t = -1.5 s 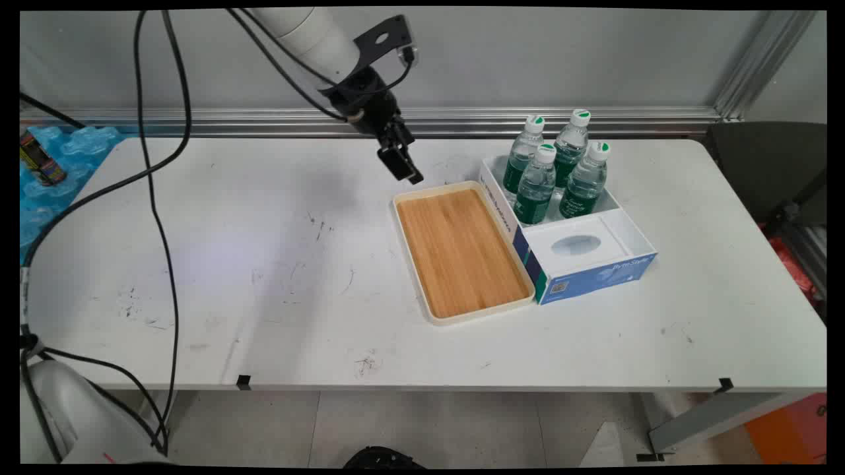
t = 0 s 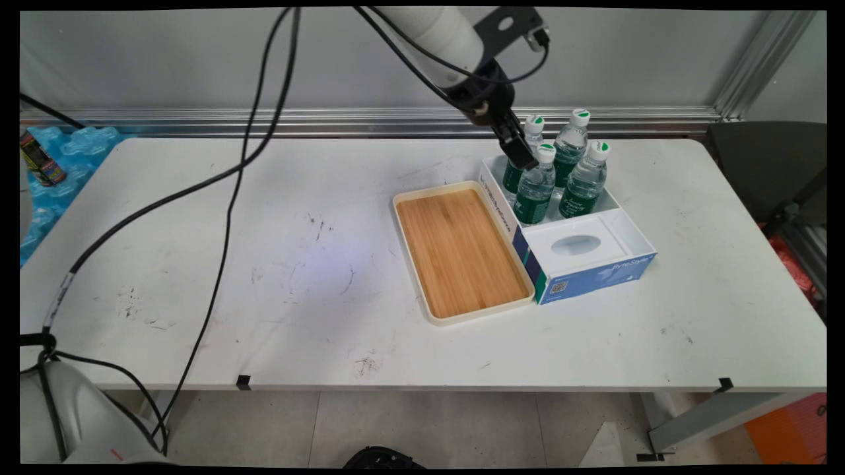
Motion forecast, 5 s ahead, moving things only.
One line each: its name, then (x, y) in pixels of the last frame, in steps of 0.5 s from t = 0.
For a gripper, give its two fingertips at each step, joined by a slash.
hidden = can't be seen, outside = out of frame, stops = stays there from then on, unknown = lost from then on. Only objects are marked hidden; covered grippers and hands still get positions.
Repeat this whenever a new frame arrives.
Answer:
water bottle with green label: (535, 190) (535, 190) (535, 190) (535, 190) (535, 190) (535, 189) (535, 189) (541, 165) (518, 149) (476, 147) (455, 158)
black robot gripper: (532, 166)/(519, 145) (541, 175)/(529, 152) (549, 183)/(537, 159) (549, 187)/(536, 163) (547, 190)/(536, 167) (547, 188)/(539, 170) (545, 187)/(537, 170) (554, 161)/(545, 144) (532, 144)/(523, 127) (488, 144)/(480, 127) (466, 156)/(459, 138)

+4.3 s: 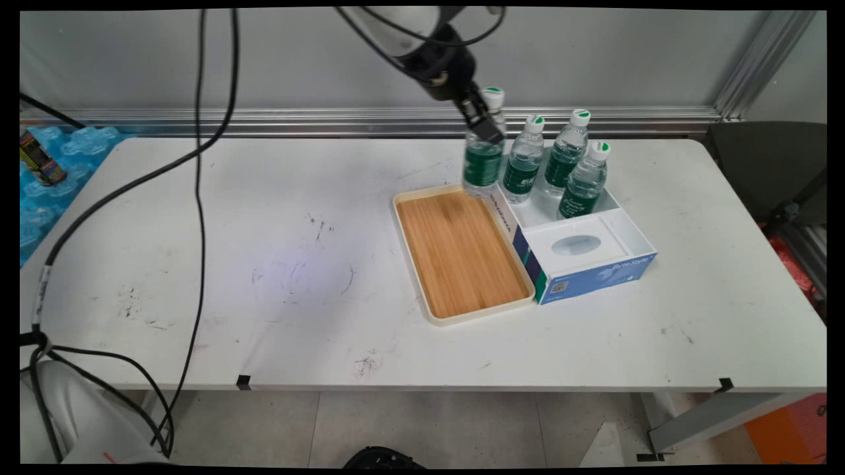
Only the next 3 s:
water bottle with green label: (485, 144) (459, 154) (458, 170) (472, 190) (490, 204) (508, 216) (510, 223)
black robot gripper: (496, 140)/(488, 124) (470, 151)/(463, 134) (469, 168)/(463, 151) (483, 188)/(475, 171) (501, 203)/(493, 185) (520, 216)/(511, 197) (524, 223)/(515, 205)

